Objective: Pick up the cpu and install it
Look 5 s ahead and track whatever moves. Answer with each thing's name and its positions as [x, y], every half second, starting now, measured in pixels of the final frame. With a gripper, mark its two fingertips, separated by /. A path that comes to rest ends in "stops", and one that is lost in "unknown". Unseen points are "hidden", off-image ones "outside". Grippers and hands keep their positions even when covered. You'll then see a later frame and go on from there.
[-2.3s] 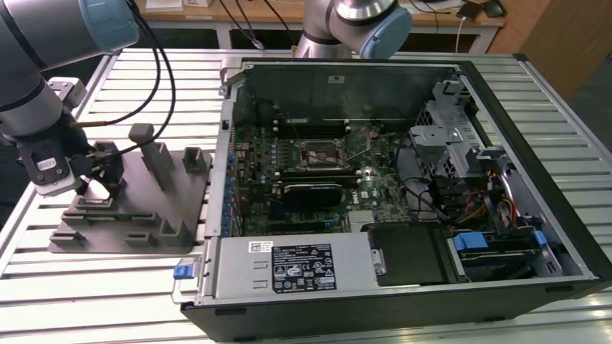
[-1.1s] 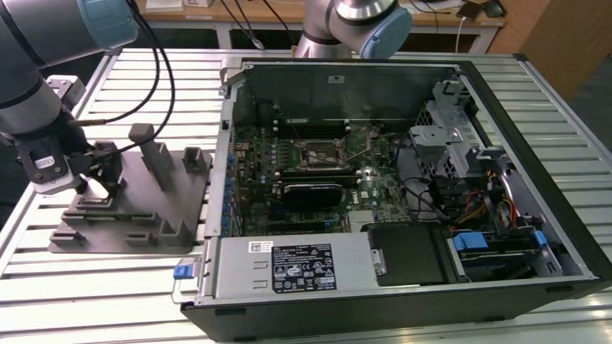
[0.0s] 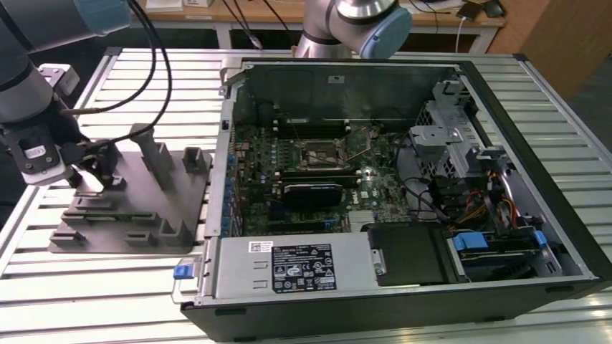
silver square CPU: [87, 183] [85, 180] [82, 177] [80, 174] [77, 171] [75, 167] [72, 163] [68, 159] [65, 155] [62, 151] [58, 147]
gripper: [112, 188]/[86, 187] [110, 185]/[84, 184] [108, 182]/[81, 181] [106, 179]/[79, 179] [104, 176]/[76, 175] [101, 173]/[73, 172] [98, 169]/[70, 168] [95, 165]/[66, 164] [92, 161]/[63, 160] [90, 157]/[60, 156] [87, 153]/[56, 152]

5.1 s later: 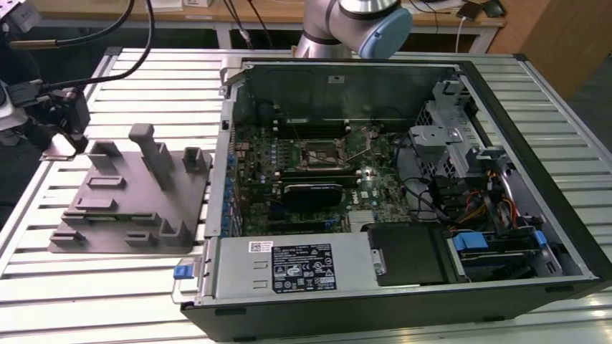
silver square CPU: [57, 146] [53, 141] [48, 136] [44, 131] [38, 123] [32, 116] [26, 110] [22, 104] [21, 102] [23, 102] [32, 102]
gripper: [86, 152]/[55, 151] [83, 148]/[51, 147] [79, 143]/[47, 142] [75, 138]/[43, 136] [69, 129]/[36, 128] [64, 123]/[31, 122] [60, 117]/[25, 116] [55, 111]/[20, 110] [55, 110]/[19, 109] [57, 110]/[22, 109] [64, 110]/[28, 108]

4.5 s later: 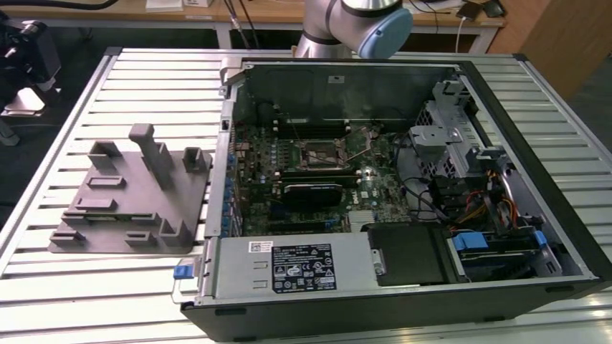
silver square CPU: [23, 102] [32, 102] [41, 101] [51, 101] [64, 101] [76, 101] [89, 100] [101, 100] [114, 100] [126, 100] [138, 100]
gripper: [57, 110]/[22, 109] [64, 110]/[28, 108] [73, 110]/[38, 108] [83, 110]/[48, 108] [95, 109]/[60, 108] [107, 109]/[72, 108] [119, 109]/[84, 108] [130, 109]/[95, 108] [141, 109]/[107, 108] [152, 109]/[118, 108] [164, 109]/[130, 108]

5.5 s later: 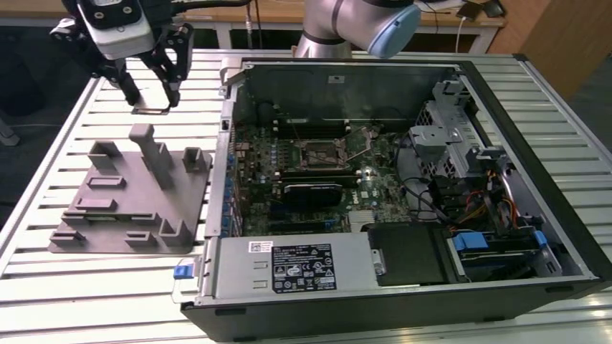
silver square CPU: [151, 100] [166, 100] [179, 100] [191, 99] [201, 99] [213, 99] [228, 99] [238, 99] [253, 99] [265, 98] [279, 98]
gripper: [177, 109]/[143, 108] [190, 109]/[156, 108] [202, 109]/[168, 107] [213, 109]/[179, 107] [224, 108]/[190, 107] [236, 108]/[202, 107] [247, 108]/[214, 107] [258, 108]/[225, 107] [271, 108]/[238, 107] [285, 108]/[252, 107] [298, 108]/[266, 107]

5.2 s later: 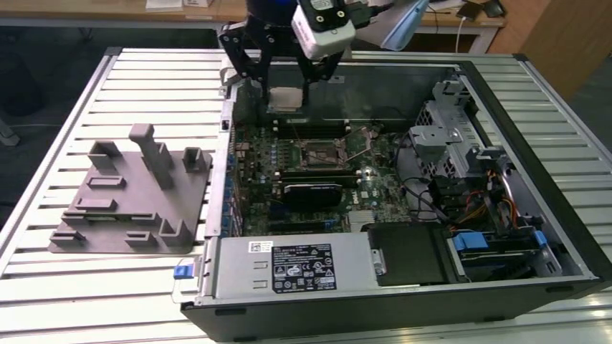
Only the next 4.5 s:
silver square CPU: [285, 98] [297, 98] [309, 98] [316, 100] [317, 105] [318, 109] [318, 114] [319, 118] [319, 121] [319, 124]
gripper: [303, 108]/[271, 107] [316, 108]/[283, 107] [326, 108]/[294, 107] [332, 108]/[300, 107] [332, 112]/[301, 111] [333, 117]/[302, 116] [334, 122]/[303, 121] [334, 126]/[304, 125] stops

